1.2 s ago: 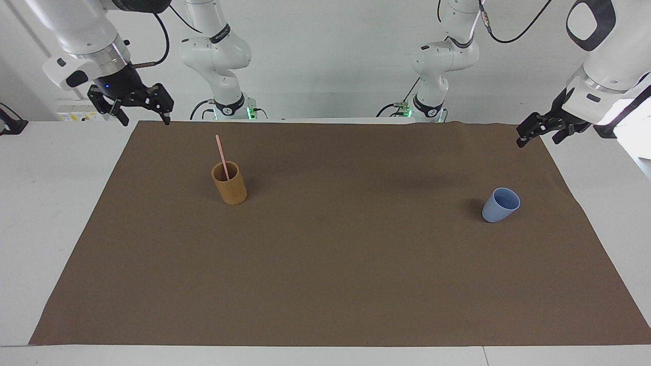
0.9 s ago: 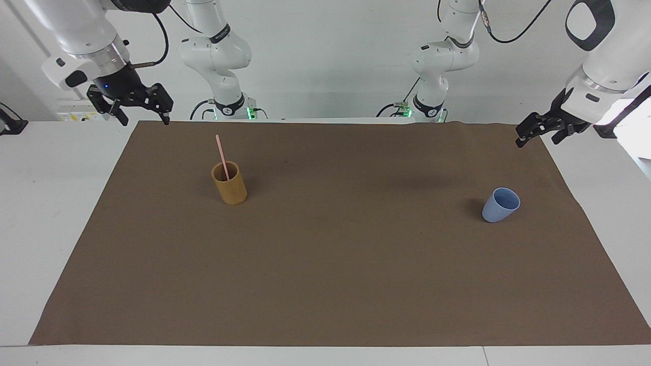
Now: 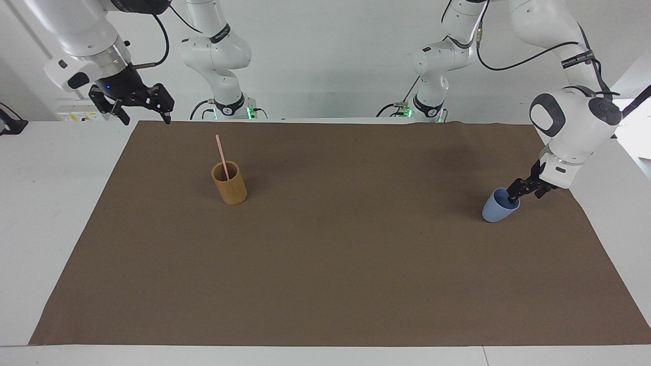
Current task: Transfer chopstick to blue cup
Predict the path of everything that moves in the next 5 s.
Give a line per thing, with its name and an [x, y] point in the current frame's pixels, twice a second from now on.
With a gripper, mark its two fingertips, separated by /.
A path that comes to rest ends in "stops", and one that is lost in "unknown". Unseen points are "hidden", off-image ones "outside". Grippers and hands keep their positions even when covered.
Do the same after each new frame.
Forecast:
blue cup: [500, 205] [484, 206] [460, 207] [370, 189] stops
pink chopstick: [225, 168] [225, 168] [225, 168] [225, 168] [225, 168] [225, 168] [223, 164] [223, 148] [296, 133] [360, 144] [368, 154]
robot's left gripper: [512, 201]/[537, 196] [513, 202]/[526, 199] [471, 202]/[472, 202] [376, 184]/[377, 184] [373, 188]/[383, 184] [430, 172]/[456, 161] [518, 153]/[547, 145] stops
robot's right gripper: [129, 122]/[167, 122] [166, 128]/[201, 124] [196, 145]/[226, 139] [209, 148]/[231, 142] [214, 149]/[227, 145] [215, 148]/[226, 146] [217, 146]/[220, 146] [202, 116]/[205, 115] [294, 100]/[298, 100] [366, 113]/[369, 113] [370, 127]/[373, 127]

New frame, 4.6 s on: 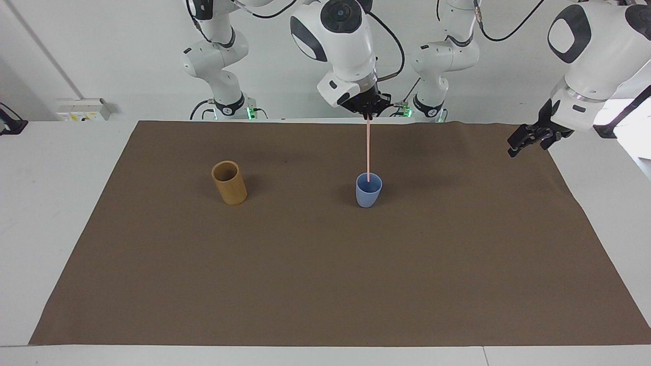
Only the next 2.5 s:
pink chopstick: [368, 147] [368, 156] [370, 165] [371, 173] stops
robot's right gripper: [367, 118]/[370, 118] [369, 128]/[372, 128] [359, 136]/[374, 138] [295, 144]/[328, 148] [151, 123]/[189, 125] [137, 108]/[176, 109]

